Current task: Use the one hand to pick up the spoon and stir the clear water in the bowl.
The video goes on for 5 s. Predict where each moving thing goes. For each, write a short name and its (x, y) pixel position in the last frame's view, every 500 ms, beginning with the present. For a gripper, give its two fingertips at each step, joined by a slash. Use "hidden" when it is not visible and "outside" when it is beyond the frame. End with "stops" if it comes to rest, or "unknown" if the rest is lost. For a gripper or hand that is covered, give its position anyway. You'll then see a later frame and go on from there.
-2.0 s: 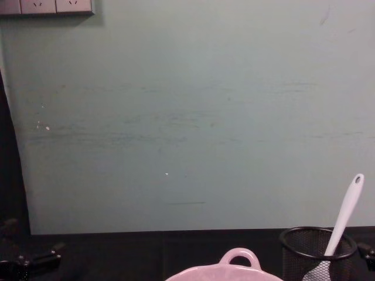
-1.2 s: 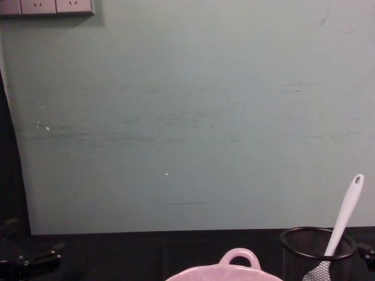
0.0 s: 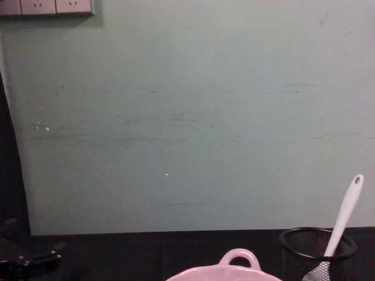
white silicone spatula: (333, 245) (333, 245) (333, 245) (333, 245) (333, 245) (332, 244) (331, 243) (333, 230) (328, 187) (294, 138) (232, 153)
robot's right gripper: outside (364, 180)/outside (335, 184)/(364, 208) (327, 187)/(355, 211) (327, 187)/(355, 210) (333, 192)/(349, 205) (342, 197)/(346, 201) (344, 188)/(348, 191) (336, 136)/(340, 136) (292, 76)/(297, 76) (219, 99)/(224, 98)

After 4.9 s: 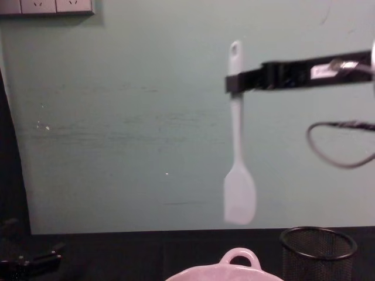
white silicone spatula: (238, 140) (208, 205) (209, 223) (208, 237) (206, 247) (203, 256) (220, 246) (236, 235) (227, 233) (213, 234) (231, 238)
robot's right gripper: (230, 85)/(235, 85) (199, 147)/(204, 145) (201, 176)/(206, 174) (202, 175)/(206, 173) (196, 175)/(200, 172) (190, 202)/(194, 197) (177, 189)/(181, 185) (221, 181)/(226, 178) (189, 198)/(194, 194) (174, 183)/(179, 179) (230, 179)/(235, 176)

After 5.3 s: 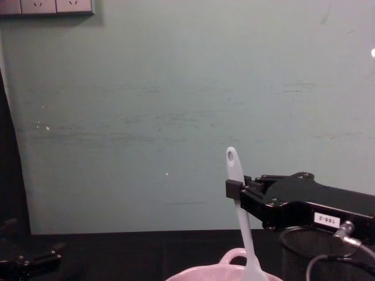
white silicone spatula: (248, 241) (260, 250) (252, 245) (227, 235) (203, 247) (197, 245) (196, 242) (187, 246) (188, 247) (231, 235) (204, 256)
robot's right gripper: (231, 187)/(236, 183) (241, 196)/(246, 191) (251, 189)/(256, 184) (214, 173)/(218, 169) (192, 190)/(197, 186) (181, 191)/(186, 188) (218, 191)/(223, 187) (197, 205)/(202, 201) (167, 194)/(172, 190) (217, 186)/(221, 183) (192, 200)/(197, 196)

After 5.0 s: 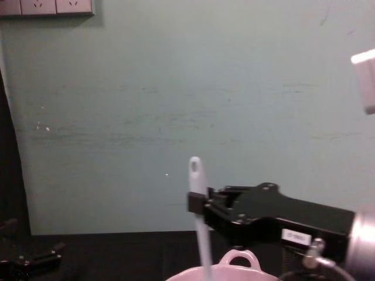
white silicone spatula: (204, 256) (187, 242) (188, 242) (189, 242) (189, 242) (223, 246) (202, 259) (178, 250) (226, 236) (228, 257) (196, 256)
robot's right gripper: (192, 200)/(197, 196) (174, 188)/(179, 185) (220, 185)/(225, 182) (187, 202)/(192, 197) (172, 189)/(177, 185) (220, 187)/(225, 184) (180, 202)/(185, 197) (153, 196)/(158, 192) (205, 185)/(210, 181) (219, 199)/(224, 195) (148, 213)/(153, 208)

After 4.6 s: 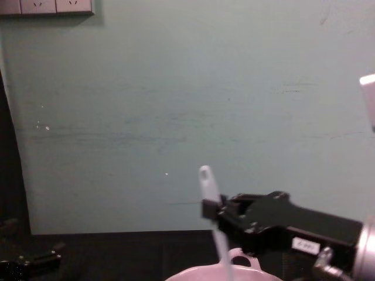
white silicone spatula: (226, 263) (188, 254) (182, 238) (227, 235) (218, 253) (193, 250) (204, 243) (230, 244) (249, 254) (263, 256) (276, 201)
robot's right gripper: (206, 207)/(211, 203) (139, 210)/(144, 205) (156, 188)/(161, 185) (204, 186)/(209, 182) (198, 194)/(203, 190) (153, 200)/(159, 196) (185, 185)/(190, 182) (206, 191)/(211, 188) (224, 199)/(229, 194) (243, 198)/(247, 193) (267, 150)/(271, 145)

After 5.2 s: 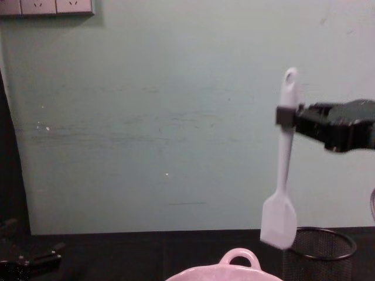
white silicone spatula: (282, 166) (342, 141) (349, 173) (350, 189) (344, 213) (340, 233) (341, 241) (343, 245) stops
robot's right gripper: (283, 113)/(288, 110) (357, 88)/(362, 89) (370, 121)/outside (374, 139)/outside (364, 164)/(369, 167) (359, 182)/(364, 186) (360, 193)/(365, 196) (360, 198)/(365, 201) (356, 195)/(366, 201) (346, 189)/(373, 206) (346, 200)/outside

